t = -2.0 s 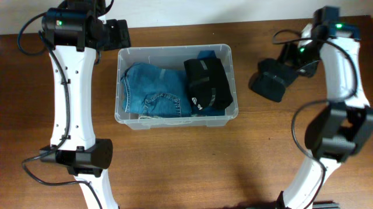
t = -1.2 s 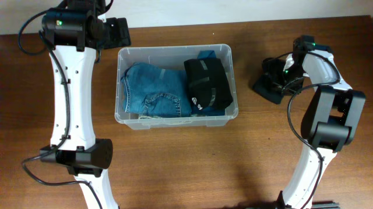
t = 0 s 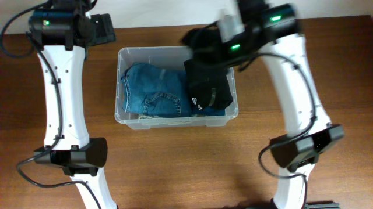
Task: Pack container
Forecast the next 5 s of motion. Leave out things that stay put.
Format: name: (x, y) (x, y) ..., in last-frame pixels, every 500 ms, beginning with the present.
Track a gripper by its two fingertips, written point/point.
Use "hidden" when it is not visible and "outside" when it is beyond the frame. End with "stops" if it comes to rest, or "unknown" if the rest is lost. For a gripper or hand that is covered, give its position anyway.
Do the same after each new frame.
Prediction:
black rolled garment with tape band: (204, 45) (174, 68) (177, 81) stops
left gripper: (62, 35)/(113, 31) (61, 36)/(112, 33) (59, 38)/(110, 36) (83, 56)/(123, 52) (106, 73)/(137, 68) (117, 82)/(144, 77) (81, 57)/(125, 55) (62, 49)/(115, 47) stops
right gripper: (201, 42)/(210, 55) (170, 65)/(180, 78) (166, 74)/(186, 82) (183, 68)/(210, 73) (199, 61)/(233, 64) (217, 55)/(258, 56) (241, 52)/(291, 52) (276, 67)/(330, 68) (280, 65)/(335, 66) (281, 64)/(335, 62) (269, 87)/(316, 72)

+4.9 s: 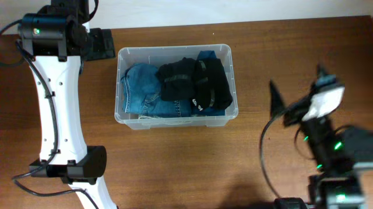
left gripper: (59, 49)/(113, 46) (59, 49)/(113, 46) (59, 49)/(113, 46) (58, 46)/(112, 43) (56, 41)/(110, 36) (65, 68)/(112, 62) (76, 104)/(115, 97) (85, 133)/(117, 125) (85, 135)/(118, 129) (85, 138)/(119, 133) (85, 138)/(119, 133)
right gripper: (271, 81)/(320, 65) (259, 111)/(299, 99) (256, 124)/(293, 116) stops

